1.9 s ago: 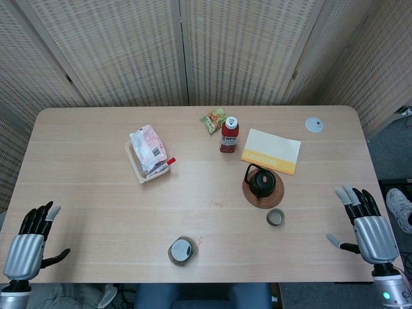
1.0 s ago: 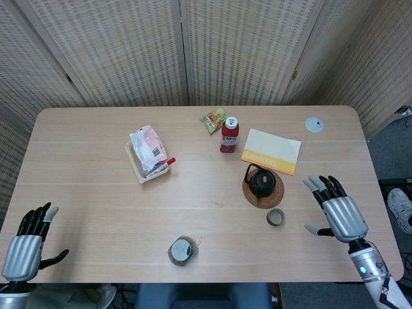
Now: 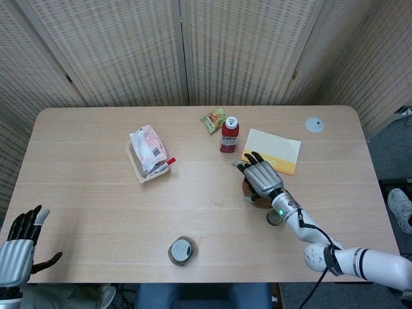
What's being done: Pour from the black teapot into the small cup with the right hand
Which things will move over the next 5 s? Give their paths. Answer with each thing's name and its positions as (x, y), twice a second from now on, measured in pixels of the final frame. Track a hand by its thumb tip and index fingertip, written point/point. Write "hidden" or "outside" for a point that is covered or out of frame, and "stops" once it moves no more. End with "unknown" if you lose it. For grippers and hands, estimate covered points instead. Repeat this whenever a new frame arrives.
right hand: (245, 198)/(232, 164) (240, 200)/(228, 167) (243, 198)/(232, 167) (245, 197)/(233, 165) (251, 196)/(240, 165) (265, 200)/(255, 170) (285, 203)/(274, 176) (296, 194)/(289, 168) (295, 194)/(288, 169) (292, 203)/(285, 178) (294, 206)/(285, 181)

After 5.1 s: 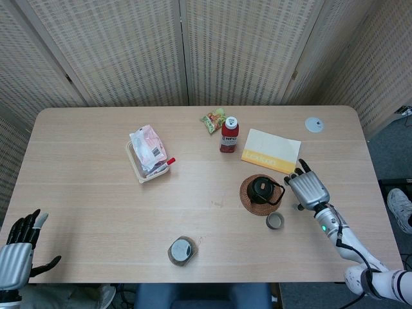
right hand: (294, 206)/(285, 182) (280, 217)/(268, 194) (279, 217)/(267, 195) (280, 218)/(268, 196) (282, 218)/(268, 196) (282, 218)/(269, 196) (282, 218)/(270, 198) (274, 220)/(270, 200) (271, 220)/(269, 201) (267, 218)/(267, 200) (261, 215)/(262, 197)

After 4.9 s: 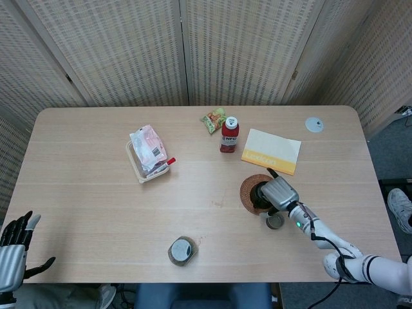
black teapot: (264, 195) (264, 196) (269, 198) (267, 193) (266, 189) (268, 189) (272, 191) (277, 194) (287, 198) (294, 200) (292, 198)
right hand: (261, 215)/(262, 197) (260, 214)/(263, 196) (259, 207)/(265, 191) (254, 198)/(262, 182) (253, 190)/(263, 177) (254, 186)/(264, 178) (259, 186)/(265, 181) (264, 189)/(268, 185) (274, 196)/(276, 190) (280, 202)/(281, 194) (278, 207)/(276, 198)

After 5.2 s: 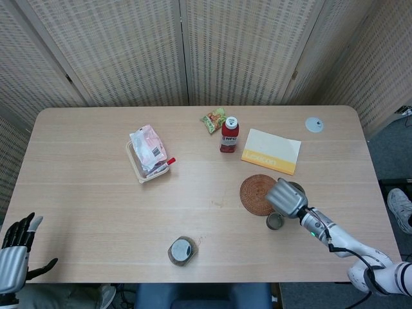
black teapot: (291, 196) (288, 195) (288, 194) (290, 193) (290, 193) (290, 195) (290, 201) (283, 199) (271, 193) (263, 192) (260, 191)
right hand: (276, 209)/(274, 199) (273, 211)/(270, 201) (272, 213)/(270, 203) (273, 213)/(271, 203) (274, 214)/(271, 203) (273, 215)/(271, 204) (271, 214)/(271, 204) (268, 199)/(271, 192) (259, 189)/(263, 182) (251, 188)/(256, 181) (250, 193)/(253, 182)

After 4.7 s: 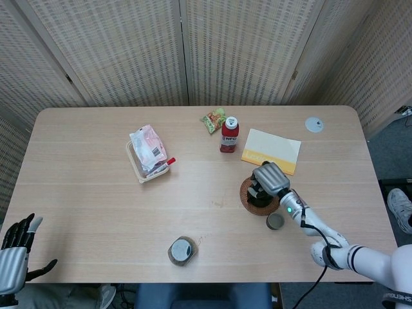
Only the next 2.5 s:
right hand: (248, 189)/(253, 182) (251, 196)/(254, 182) (252, 198)/(253, 182) (252, 200)/(251, 178) (253, 201)/(246, 170) (255, 200)/(243, 167)

